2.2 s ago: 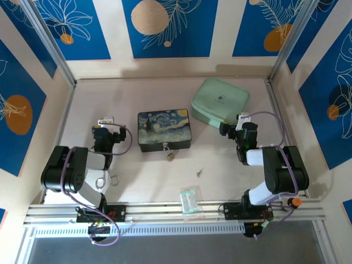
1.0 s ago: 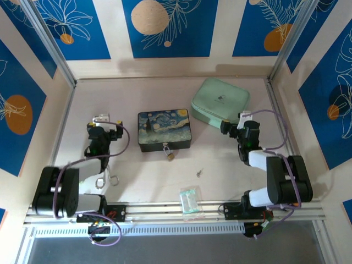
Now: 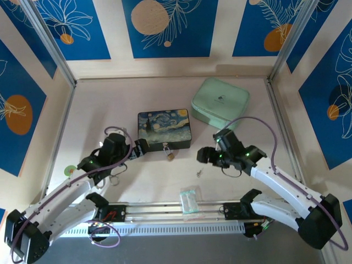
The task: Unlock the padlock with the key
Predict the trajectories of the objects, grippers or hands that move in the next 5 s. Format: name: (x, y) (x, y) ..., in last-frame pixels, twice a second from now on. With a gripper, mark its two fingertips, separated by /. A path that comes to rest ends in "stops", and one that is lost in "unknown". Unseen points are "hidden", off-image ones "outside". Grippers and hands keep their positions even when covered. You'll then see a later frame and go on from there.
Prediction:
small silver key: (199, 173) hidden hidden hidden hidden hidden (189, 164) (190, 166) (192, 169) (194, 172) (196, 171)
robot's left gripper: (128, 150)/(145, 144) (143, 159)/(161, 155) (148, 159)/(166, 155) (148, 159)/(166, 154) (148, 159)/(166, 154) (150, 157)/(167, 154) (165, 159)/(177, 154) (177, 161)/(183, 156) (180, 160)/(184, 158) (165, 165)/(174, 161) (165, 165)/(174, 161)
robot's right gripper: (200, 156)/(213, 159) (198, 173)/(207, 174) (196, 175)/(203, 175) (200, 175)/(202, 176) (201, 174)/(202, 174) (205, 169)/(206, 169) (195, 168)/(195, 168) (184, 170)/(184, 170) (184, 169)/(184, 169) (197, 175)/(197, 175) (200, 175)/(202, 175)

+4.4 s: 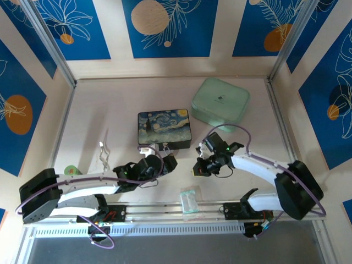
robot's right gripper: (195, 174)/(195, 174) (200, 176)/(201, 176) (196, 171)/(212, 171) (192, 174)/(204, 175) (193, 171)/(203, 173) (190, 162)/(199, 163) (194, 167)/(203, 168) (197, 171)/(202, 171) (200, 170)/(202, 170) (202, 169)/(202, 169) (190, 168)/(190, 168)

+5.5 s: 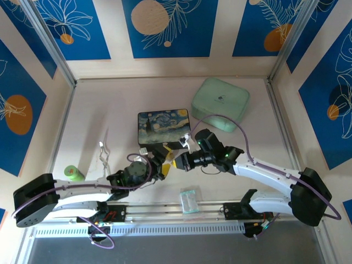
small silver key: (172, 163) (168, 163) (168, 162) (168, 162) (170, 161) (171, 160) (171, 159) (174, 150) stops
robot's left gripper: (169, 164)/(170, 150) (171, 161)/(170, 150) (168, 157)/(168, 155) (168, 156)/(168, 156) (168, 157)/(168, 155) (168, 157)/(168, 156) (168, 155)/(168, 155) (171, 144)/(171, 144) (176, 142)/(176, 142) stops
robot's right gripper: (174, 163)/(174, 163) (167, 163)/(167, 163) (168, 163)/(168, 163) (170, 163)/(170, 163) (172, 161)/(172, 161) (174, 162)/(174, 162) (171, 162)/(181, 161) (182, 150)/(189, 151) (183, 148)/(185, 147) (178, 149)/(179, 149) (177, 149)/(177, 149)

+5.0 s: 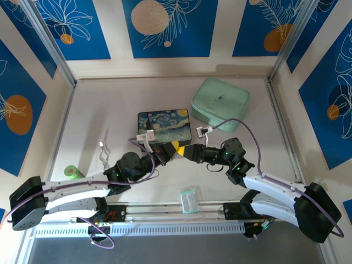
small silver key: (177, 150) (177, 150) (175, 152) (173, 153) (173, 154) (173, 152) (173, 152) (181, 154) (185, 160) stops
robot's left gripper: (177, 142)/(177, 142) (177, 142)/(177, 142) (169, 144)/(173, 142) (170, 148)/(172, 147) (172, 147)/(172, 147) (173, 146)/(173, 146) (173, 146)/(173, 146) (157, 151)/(167, 146) (159, 157)/(171, 155) (168, 153)/(174, 152) (172, 152)/(173, 152)
robot's right gripper: (177, 149)/(177, 149) (177, 149)/(177, 149) (177, 153)/(177, 153) (174, 153)/(174, 153) (174, 155)/(174, 155) (174, 152)/(175, 153) (175, 152)/(175, 152) (183, 152)/(183, 152) (187, 160)/(187, 160) stops

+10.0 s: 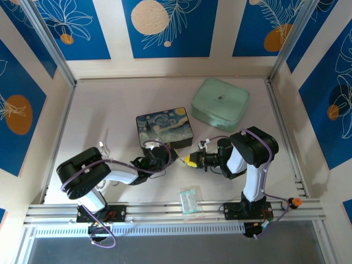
small silver key: (183, 161) (186, 159) (190, 157) (191, 155) (189, 152) (188, 150) (188, 148) stops
brass padlock: (174, 155) (177, 153) (181, 150) (182, 147) (182, 147) (182, 146) stops
Starry Night tin box: (164, 130) (167, 129) (170, 127) (169, 124) (170, 125) (169, 125) (168, 123) stops
robot's left gripper: (175, 153)/(176, 152) (177, 151)/(178, 150) (181, 148)/(182, 148) (183, 145)/(183, 145) (182, 148)/(183, 147) (182, 145)/(183, 144) stops
robot's right gripper: (185, 159)/(185, 159) (189, 157)/(189, 157) (193, 156)/(193, 156) (193, 153)/(193, 153) (191, 151)/(191, 151) (191, 148)/(191, 149) stops

